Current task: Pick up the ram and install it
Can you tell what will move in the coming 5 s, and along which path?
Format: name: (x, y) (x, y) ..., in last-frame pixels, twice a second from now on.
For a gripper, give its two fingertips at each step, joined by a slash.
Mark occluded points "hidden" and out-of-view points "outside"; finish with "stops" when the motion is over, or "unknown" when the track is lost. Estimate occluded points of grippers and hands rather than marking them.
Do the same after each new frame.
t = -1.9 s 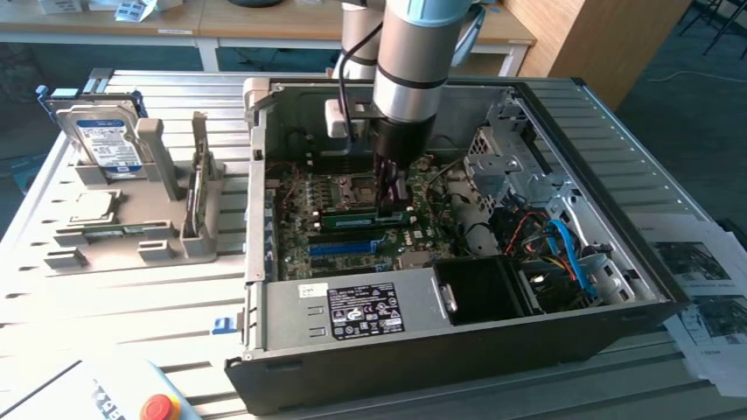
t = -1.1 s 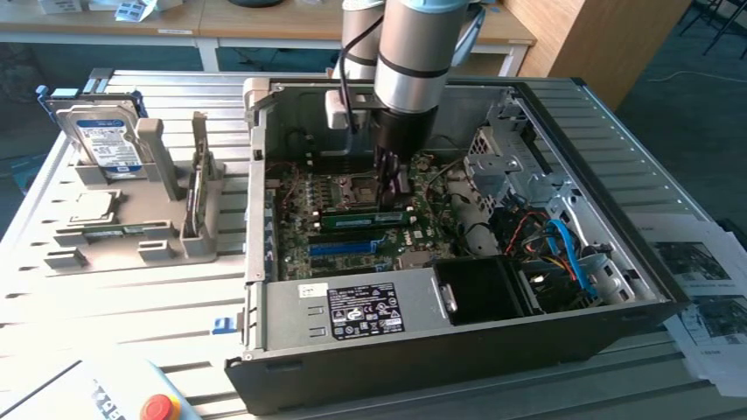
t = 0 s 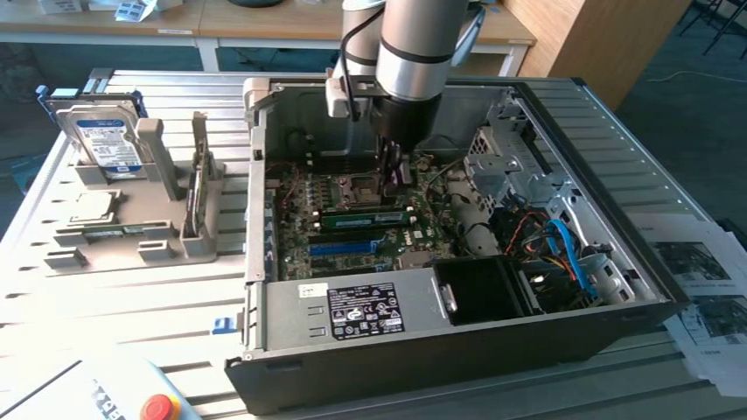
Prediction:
gripper: (383, 197)/(385, 205) (384, 194)/(386, 202) (384, 191)/(387, 199) (385, 187)/(387, 196) (386, 183)/(388, 192) (387, 179)/(389, 187) (388, 174)/(390, 182) (388, 170)/(391, 178) (389, 166)/(391, 175) (390, 163)/(392, 171) (390, 160)/(393, 168)

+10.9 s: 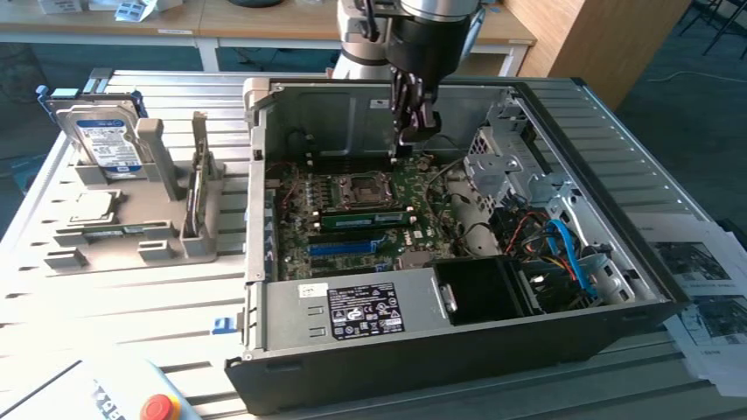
gripper: (398, 155)/(398, 155) (407, 155)/(407, 155) (415, 155)/(415, 155) (423, 155)/(423, 155) (429, 155)/(429, 155) (430, 155)/(431, 155) (430, 155)/(430, 155) (430, 158)/(430, 158) (429, 162)/(429, 162) (429, 165)/(429, 165) (429, 168)/(429, 168)

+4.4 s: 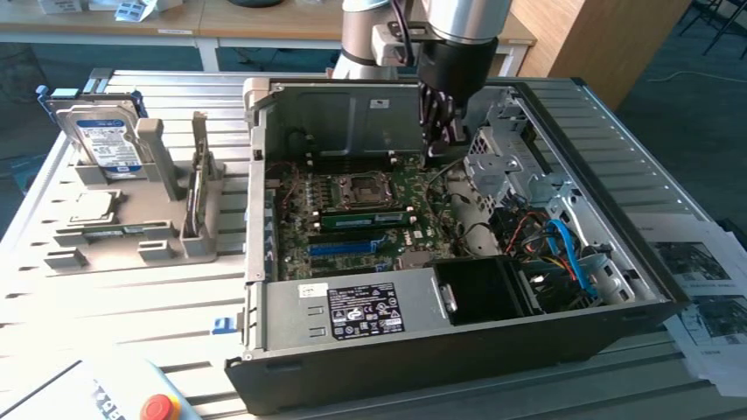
gripper: (429, 164)/(429, 165) (429, 167)/(429, 167) (429, 170)/(429, 170) (429, 172)/(429, 172) (429, 175)/(429, 175) (429, 178)/(429, 178) stops

